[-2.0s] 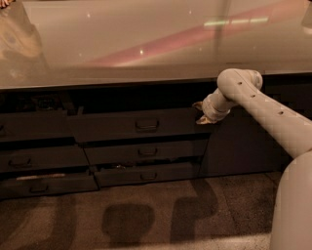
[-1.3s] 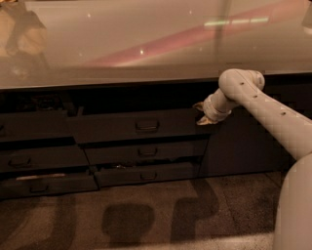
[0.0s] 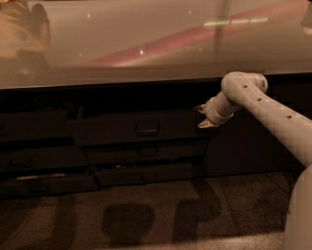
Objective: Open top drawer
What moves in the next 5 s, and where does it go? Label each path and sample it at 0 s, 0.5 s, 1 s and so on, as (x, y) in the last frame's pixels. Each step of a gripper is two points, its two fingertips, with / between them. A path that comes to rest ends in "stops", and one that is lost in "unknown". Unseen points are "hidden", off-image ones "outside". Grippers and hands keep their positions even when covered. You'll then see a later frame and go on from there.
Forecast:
robot gripper: (195, 108)/(198, 126) (195, 109)/(199, 128) (195, 111)/(199, 129) (195, 111)/(199, 129) (196, 112)/(200, 130) (196, 113)/(200, 131) (197, 114)/(201, 133) (197, 115)/(201, 133) (197, 115)/(201, 133) (197, 117)/(202, 136) (197, 119)/(202, 137)

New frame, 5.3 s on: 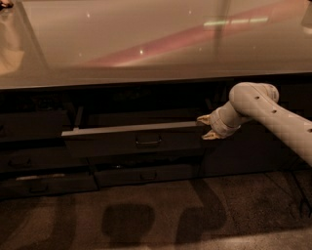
robot gripper: (197, 119)/(202, 138) (197, 121)/(203, 139) (197, 122)/(204, 141) (197, 122)/(203, 140) (198, 124)/(203, 139) (198, 122)/(204, 138) (199, 115)/(206, 133) (200, 107)/(208, 128) (203, 113)/(205, 118) (202, 114)/(205, 118) (199, 116)/(201, 120)

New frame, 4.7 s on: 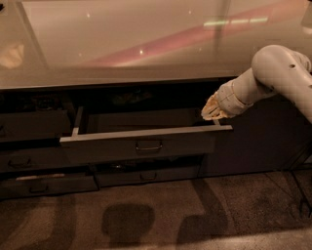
robot gripper: (202, 115)/(204, 118) (200, 115)/(203, 119) (200, 115)/(203, 119) (198, 117)/(201, 121) (199, 116)/(201, 120) (205, 115)/(208, 119) (205, 121)/(208, 125) (203, 125)/(206, 129) (203, 121)/(206, 125) (203, 117)/(206, 120) (203, 104)/(211, 124)

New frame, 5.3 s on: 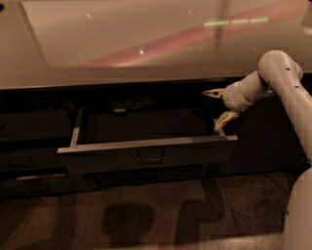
dark gray drawer: (146, 139) (146, 140) (147, 141) (147, 143) (147, 146) (148, 153) (149, 165) (150, 178) (150, 182) (150, 180) (150, 179)
robot gripper: (202, 93)/(215, 130) (206, 91)/(224, 135) (206, 94)/(227, 140) (205, 96)/(227, 142) (213, 100)/(233, 148) (222, 109)/(240, 160) (224, 125)/(246, 178) (226, 142)/(252, 197) (226, 147)/(254, 203) (224, 145)/(253, 199) (224, 144)/(253, 199)

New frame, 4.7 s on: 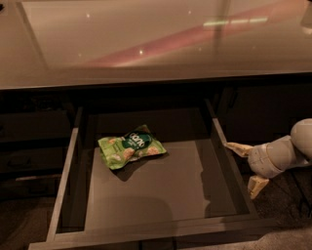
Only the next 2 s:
robot gripper: (224, 144)/(252, 198) (224, 144)/(253, 199) (223, 145)/(253, 200) (228, 138)/(253, 198) (231, 135)/(256, 199)

